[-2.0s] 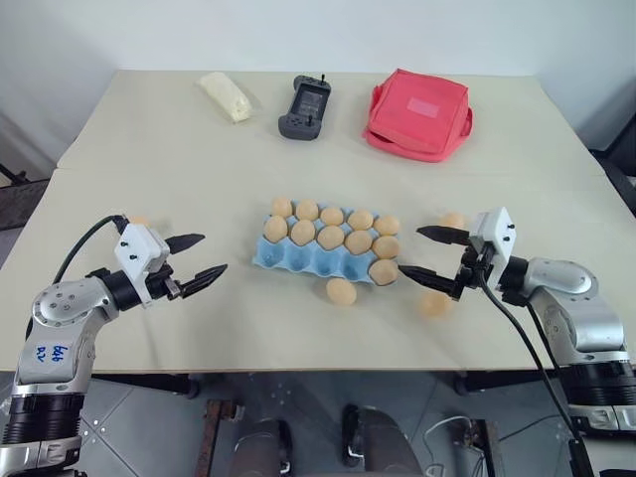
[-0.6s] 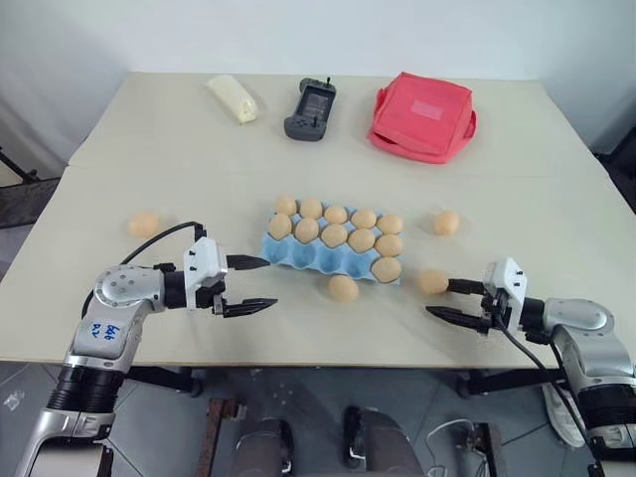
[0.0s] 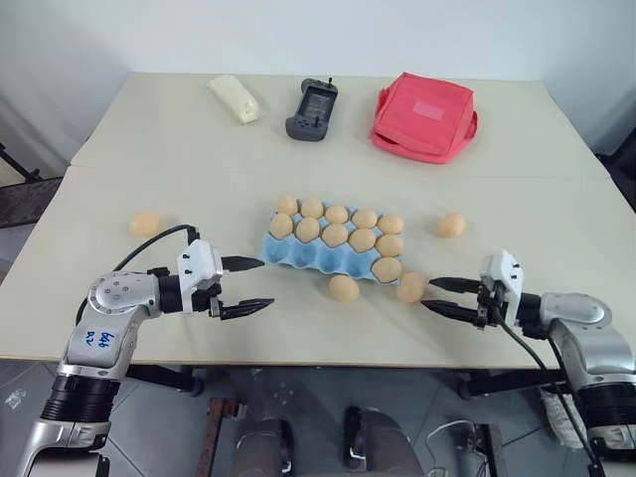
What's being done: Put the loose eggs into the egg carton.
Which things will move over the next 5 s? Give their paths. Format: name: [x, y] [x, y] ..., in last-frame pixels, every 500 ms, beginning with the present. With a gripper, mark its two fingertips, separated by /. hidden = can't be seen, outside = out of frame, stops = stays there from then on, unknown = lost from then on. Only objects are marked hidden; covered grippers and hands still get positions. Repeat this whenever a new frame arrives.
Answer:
brown egg: [411, 287] [413, 288] [421, 295] [357, 251] [357, 260] [349, 257] stops
brown egg: [451, 226] [451, 225] [451, 225] [446, 222] [447, 221] [438, 218] [444, 217] [430, 208] [337, 236] [321, 249] [320, 250]
brown egg: [344, 288] [345, 288] [345, 288] [341, 287] [342, 288] [335, 285] [335, 286] [319, 297] [303, 312] [295, 318] [308, 306]
brown egg: [145, 224] [147, 224] [146, 224] [139, 225] stops
left gripper: [265, 263]/[274, 300] [265, 263]/[275, 300] [267, 264]/[275, 301] [266, 264]/[276, 302] [263, 260]/[275, 296] [297, 251]/[311, 286] [285, 253]/[300, 288] [266, 253]/[283, 287] [231, 258]/[249, 290] [228, 260]/[245, 292] [205, 278]/[217, 318]
right gripper: [428, 281]/[420, 302] [407, 272]/[396, 309] [408, 281]/[402, 306] [347, 236]/[337, 266] [383, 223]/[366, 263] [483, 233]/[448, 256] [453, 194]/[419, 208] [430, 196]/[407, 209] [330, 222]/[314, 243] [355, 224]/[341, 262] [404, 260]/[401, 308]

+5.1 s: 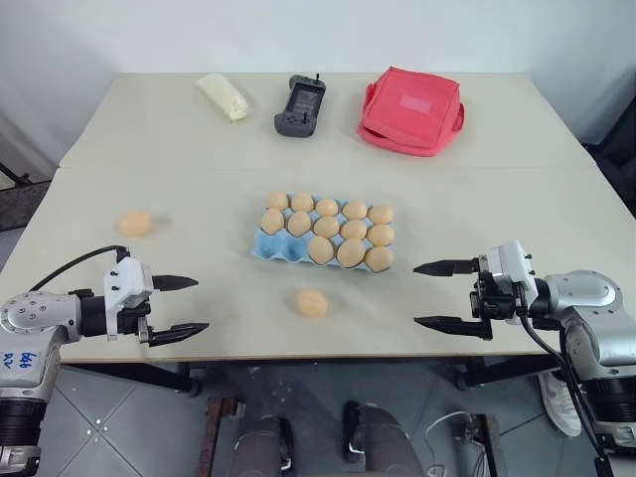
brown egg: [312, 303] [317, 301] [312, 306] [294, 241] [300, 244] stops
brown egg: [135, 224] [140, 222] [146, 220] [151, 219] [150, 218] [146, 220] [146, 219] [143, 219] [148, 221] [169, 223] [190, 220]
left gripper: [199, 282]/[210, 324] [283, 278]/[295, 320] [331, 279]/[347, 313] [319, 217]/[332, 243] [289, 219]/[306, 253] [187, 236]/[218, 264] [99, 240]/[145, 250] [110, 211]/[152, 218] [144, 207]/[176, 212] [164, 204]/[191, 211] [175, 195]/[205, 206]
right gripper: [413, 269]/[413, 319] [410, 267]/[409, 316] [405, 273]/[403, 323] [407, 272]/[403, 321] [405, 267]/[399, 315] [395, 260]/[388, 310] [386, 253]/[378, 301] [385, 248]/[375, 295] [381, 242]/[369, 289] stops

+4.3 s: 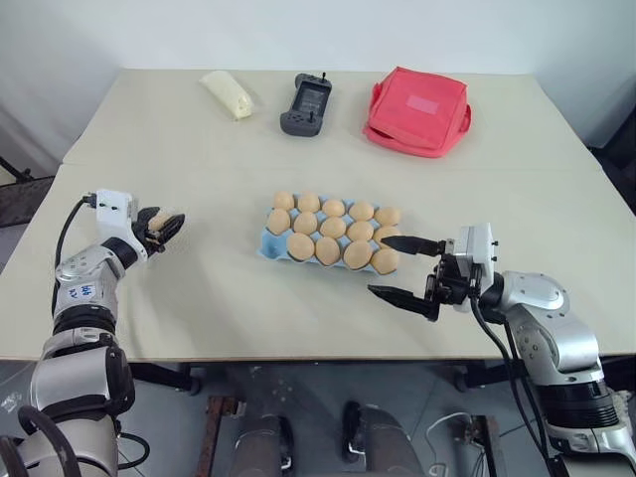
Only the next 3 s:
brown egg: [160, 224] [182, 221] [203, 219] [225, 219] [220, 216] [230, 219] [272, 243]
left gripper: [160, 208]/[185, 214] [171, 198]/[199, 208] [182, 189]/[214, 202] [196, 187]/[230, 201] [220, 198]/[239, 206] [244, 199]/[259, 213] [283, 211]/[300, 241]

